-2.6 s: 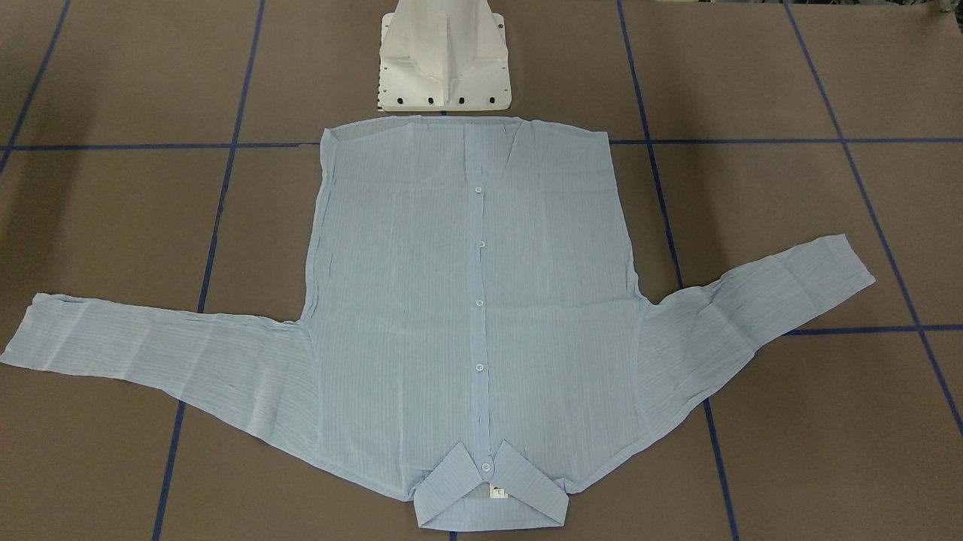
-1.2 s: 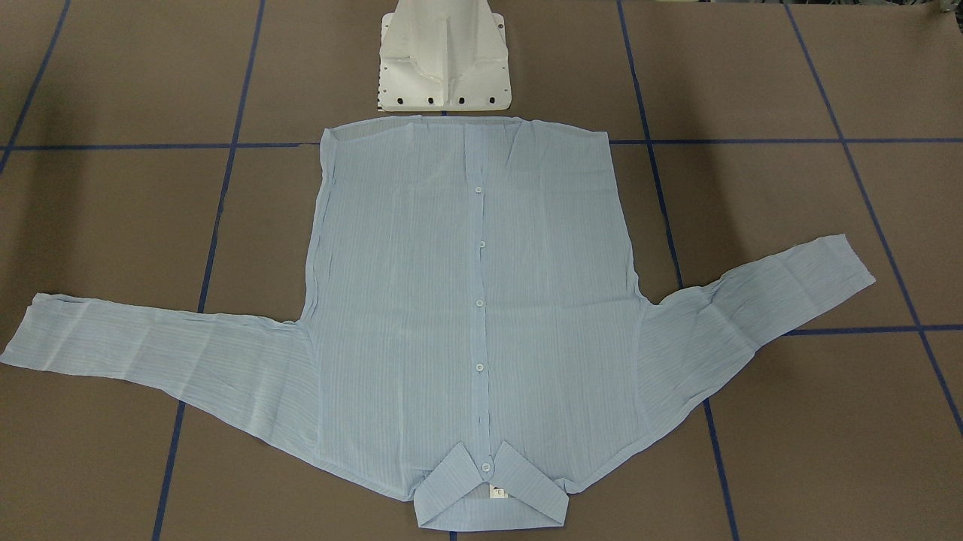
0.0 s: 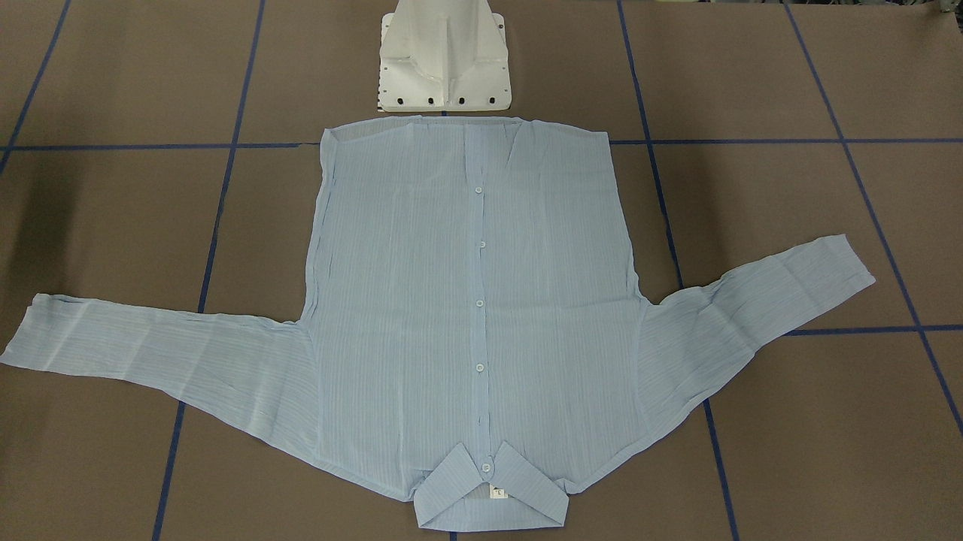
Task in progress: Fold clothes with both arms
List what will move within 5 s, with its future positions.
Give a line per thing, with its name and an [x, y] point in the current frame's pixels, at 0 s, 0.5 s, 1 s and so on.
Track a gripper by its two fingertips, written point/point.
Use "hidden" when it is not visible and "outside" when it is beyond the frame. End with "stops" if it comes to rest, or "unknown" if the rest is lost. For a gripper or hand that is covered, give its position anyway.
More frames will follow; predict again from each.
light blue button-up shirt: [463, 320] [463, 320] [463, 320] [463, 320] [463, 320] [469, 320] [479, 320] [488, 320] [497, 320] [504, 319] [509, 319]
robot's right gripper: outside [19, 351]/outside [24, 354]/outside [30, 354]/outside [24, 355]/[3, 358] [24, 358]/[23, 358] [66, 359]/[65, 359] [232, 359]/[232, 359] [376, 343]/[375, 343] [469, 320]/[468, 320] [528, 302]/[528, 302]

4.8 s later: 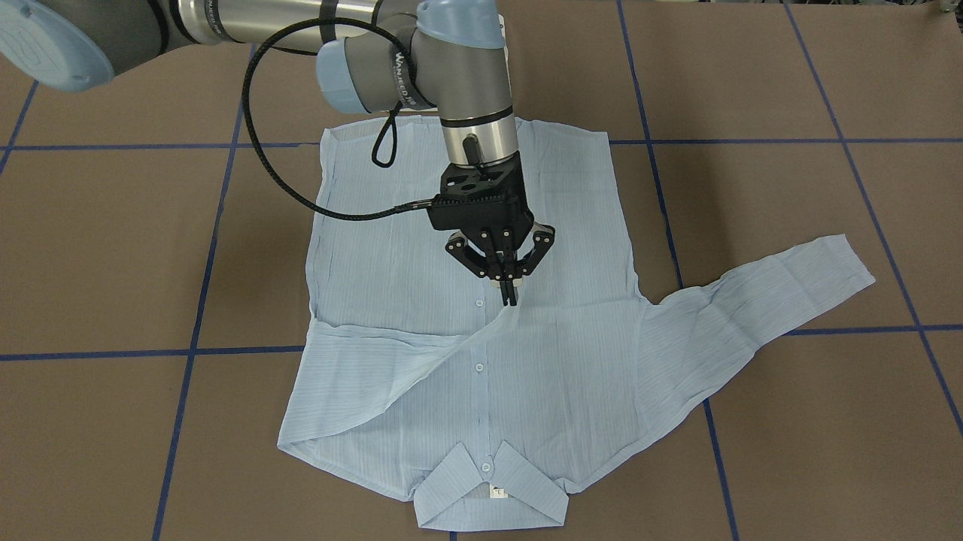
robot's left gripper: outside outside outside outside outside/[916, 226] [949, 247]/[891, 223] [918, 238]/[870, 223] [887, 244]/[846, 232] [867, 245]/[828, 231] [855, 245]/[821, 233] [850, 243]/[826, 234]
robot's right gripper: [508, 305]/[507, 305] [552, 302]/[533, 303] [596, 298]/[532, 296] [518, 351]/[449, 339] [281, 354]/[206, 354] [58, 292]/outside outside stops

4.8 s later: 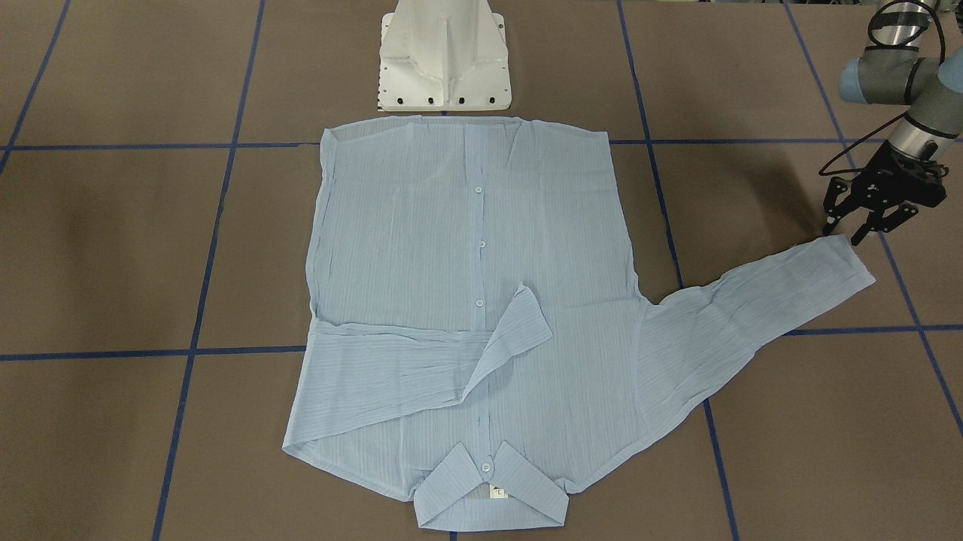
light blue button-up shirt: [509, 319] [508, 319] [507, 319] [504, 319] [497, 320] [491, 319] [483, 318] [477, 317] stops
robot's left gripper: [851, 244]/[824, 234] [843, 241]/[832, 237] [835, 240]/[835, 240] [822, 250]/[822, 250] [790, 294]/[790, 294] [704, 327]/[704, 327] [520, 322]/[520, 322] [408, 313]/[408, 313] [394, 294]/[367, 283] [422, 297]/[367, 271] [511, 267]/[458, 240]
robot's right gripper: outside outside outside outside outside outside outside outside outside outside [115, 238]/[54, 243]

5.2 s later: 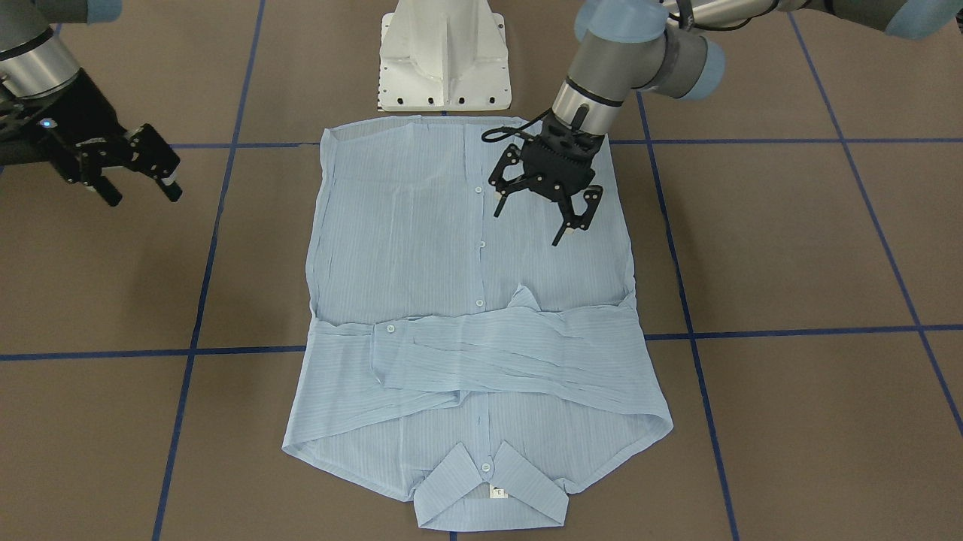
robot's left gripper: [550, 245]/[498, 219] [622, 187]/[573, 168] [619, 156]/[574, 146] [619, 144]/[585, 140] [610, 140]/[589, 138] [607, 140]/[593, 139] [598, 138]/[598, 138] [592, 138]/[592, 137] [594, 144]/[593, 144] stops
robot's right gripper: [168, 206]/[111, 210] [258, 148]/[208, 150] [285, 127]/[239, 128] [290, 124]/[244, 125] [292, 123]/[246, 124] [294, 122]/[247, 123] [296, 120]/[250, 121] [300, 118]/[255, 119] [319, 125]/[279, 126] [342, 133]/[308, 132] [336, 137]/[314, 136]

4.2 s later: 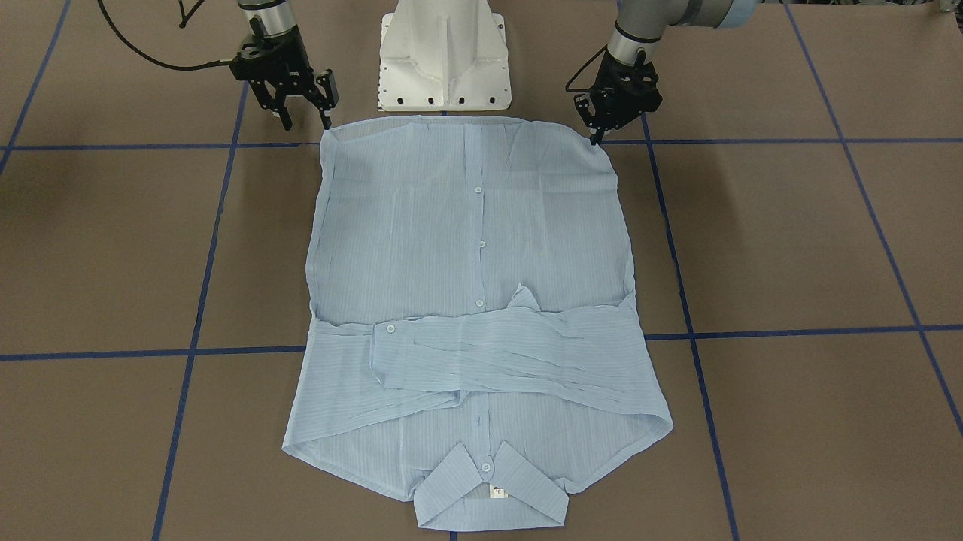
light blue button-up shirt: [476, 317] [476, 317] [476, 317] [476, 317] [473, 313] [465, 244] [461, 210] [464, 244] [466, 277] stops
robot's left gripper: [595, 146]/[594, 146] [595, 148]/[595, 148] [596, 148]/[595, 148] [596, 148]/[596, 148] [588, 132]/[588, 132] [583, 18]/[583, 18] [580, 6]/[580, 6] [596, 130]/[595, 129] [626, 218]/[626, 218] [625, 304]/[625, 304] [631, 331]/[631, 331]
robot's right gripper: [338, 131]/[303, 130] [339, 135]/[311, 134] [333, 140]/[317, 139] [330, 138]/[330, 138] [330, 129]/[330, 129] [297, 45]/[297, 45] [281, 17]/[281, 17] [302, 96]/[302, 96] [304, 176]/[304, 176] [305, 283]/[305, 283] [295, 325]/[295, 325]

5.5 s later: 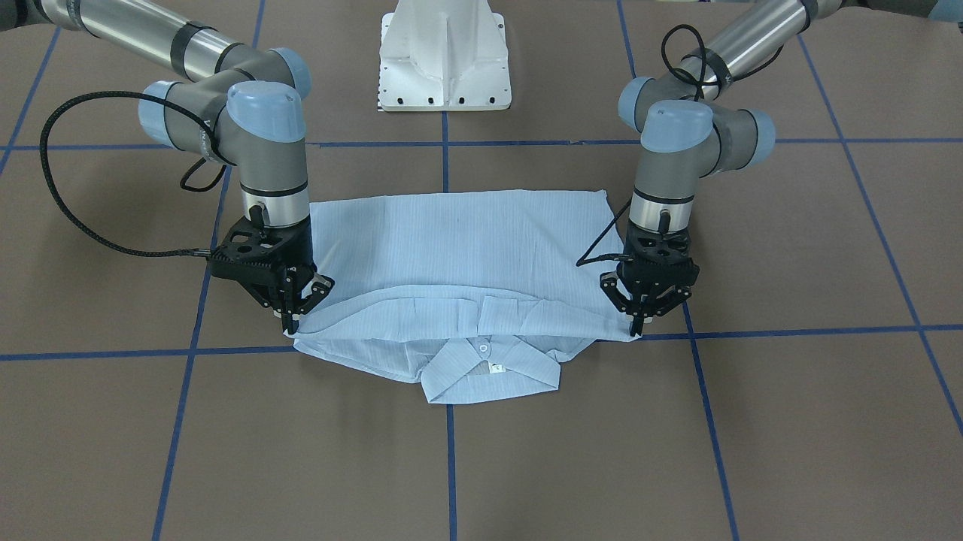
light blue button-up shirt: [465, 286] [464, 286] [464, 286] [465, 286] [466, 286] [466, 286] [466, 286] [510, 306] [543, 327] [552, 348] [562, 368]
robot's left gripper: [635, 334]/[635, 334] [649, 333]/[637, 331] [665, 294]/[615, 279] [651, 226]/[602, 210] [623, 210]/[580, 199] [606, 209]/[584, 204] [594, 203]/[594, 203] [658, 246]/[657, 246] [720, 394]/[719, 394] [688, 493]/[688, 493] [714, 493]/[674, 484]
robot's right gripper: [292, 331]/[292, 331] [287, 335]/[287, 335] [303, 336]/[276, 331] [317, 330]/[258, 321] [317, 330]/[258, 321] [317, 329]/[258, 321] [317, 330]/[258, 322] [318, 329]/[259, 321] [322, 328]/[264, 320] [330, 326]/[272, 319] [360, 331]/[303, 322]

